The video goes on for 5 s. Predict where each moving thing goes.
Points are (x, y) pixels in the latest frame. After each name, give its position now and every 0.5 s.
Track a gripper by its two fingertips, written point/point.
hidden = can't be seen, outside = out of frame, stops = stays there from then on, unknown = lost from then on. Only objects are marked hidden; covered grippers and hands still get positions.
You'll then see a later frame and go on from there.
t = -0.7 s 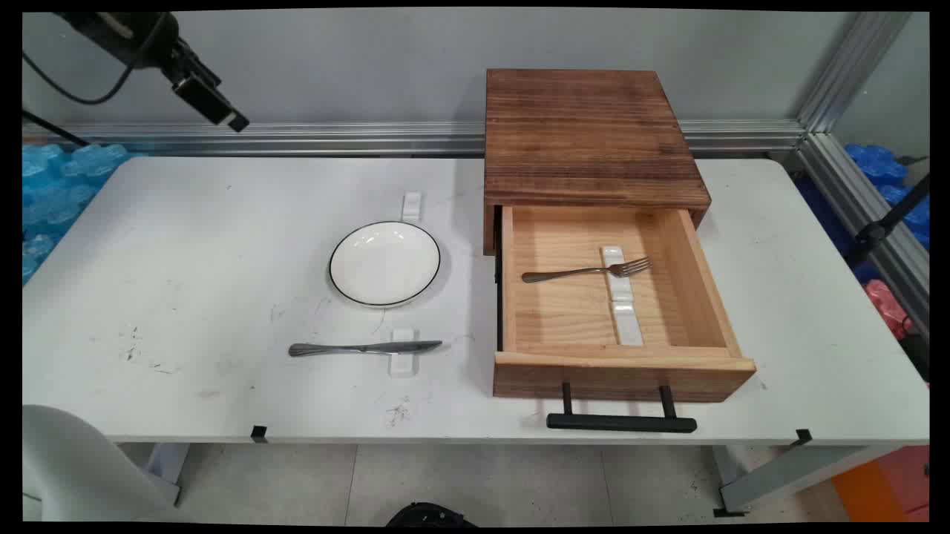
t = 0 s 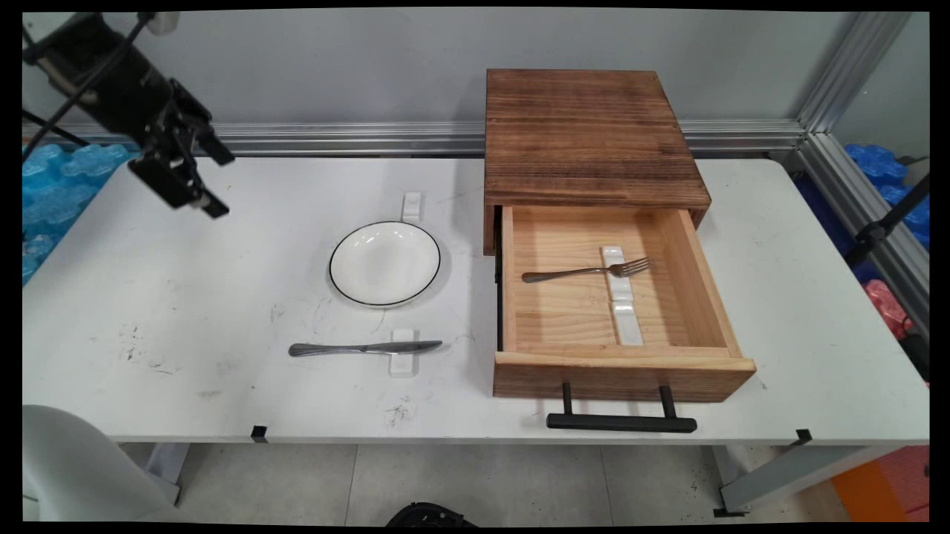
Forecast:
silver table knife: (365, 347) (365, 347) (365, 347) (365, 347) (365, 347) (365, 347) (365, 347) (365, 347) (361, 355) (363, 339) (365, 304)
black robot gripper: (221, 214)/(229, 160) (248, 276)/(261, 217) (276, 337)/(293, 274) (316, 368)/(329, 307) (336, 379)/(347, 319) (345, 381)/(356, 323) (354, 384)/(364, 327) (360, 370)/(367, 344) (358, 360)/(364, 352) (359, 346)/(364, 336) (360, 312)/(365, 302)

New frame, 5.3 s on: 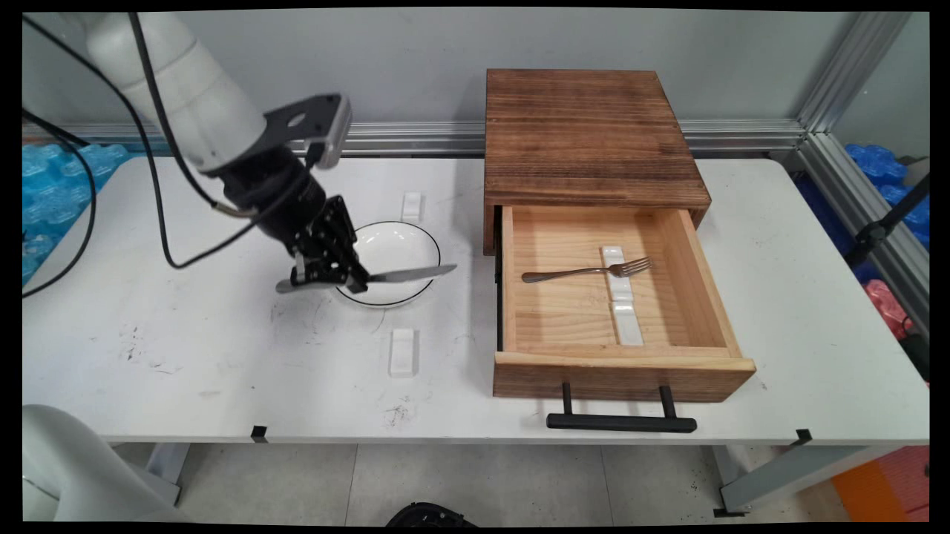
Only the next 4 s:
silver table knife: (367, 277) (415, 248) (494, 234) (567, 244) (609, 263) (616, 288) (610, 305) (603, 315) (597, 324)
black robot gripper: (361, 286)/(367, 276) (408, 258)/(411, 247) (485, 246)/(488, 233) (558, 256)/(558, 243) (602, 273)/(600, 260) (608, 298)/(606, 285) (603, 315)/(601, 302) (598, 325)/(596, 312) (597, 333)/(595, 319)

